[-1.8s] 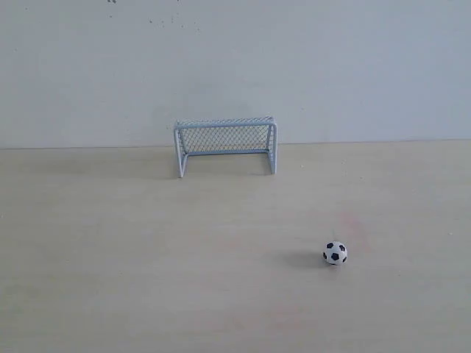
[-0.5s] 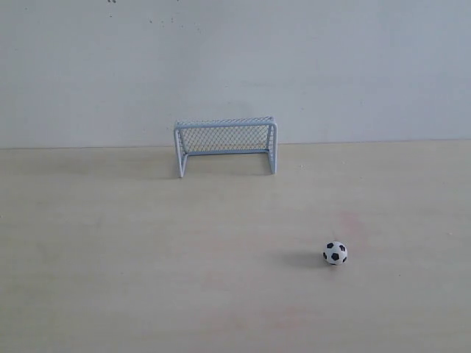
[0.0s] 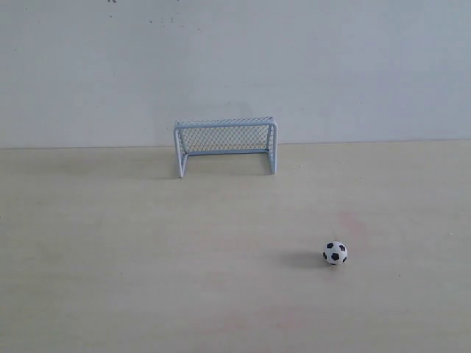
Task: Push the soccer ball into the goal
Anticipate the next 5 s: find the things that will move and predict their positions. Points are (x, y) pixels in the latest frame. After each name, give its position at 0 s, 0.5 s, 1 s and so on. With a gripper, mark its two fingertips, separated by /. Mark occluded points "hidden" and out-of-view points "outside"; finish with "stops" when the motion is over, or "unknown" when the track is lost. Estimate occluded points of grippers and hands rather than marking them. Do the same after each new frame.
small black and white soccer ball: (335, 253) (335, 253) (335, 253) (335, 253) (306, 221) (253, 167) (231, 188) (205, 244) (166, 312) hidden hidden
robot's right gripper: outside outside (407, 231)/(407, 231) (367, 277)/(367, 277) (338, 261)/(338, 261) (295, 127)/(295, 127) (313, 185)/(313, 185) (329, 204)/(329, 204) (327, 206)/(328, 206) (327, 206)/(328, 206) (333, 161)/(333, 161)

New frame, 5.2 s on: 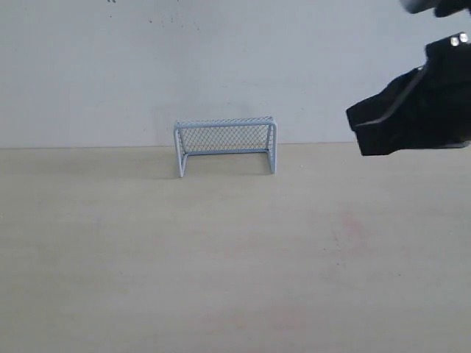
small black and white soccer ball: hidden hidden (26, 352) (5, 352) hidden hidden hidden hidden hidden hidden hidden
robot's right gripper: (358, 113)/(358, 112) outside outside outside outside outside outside outside stops

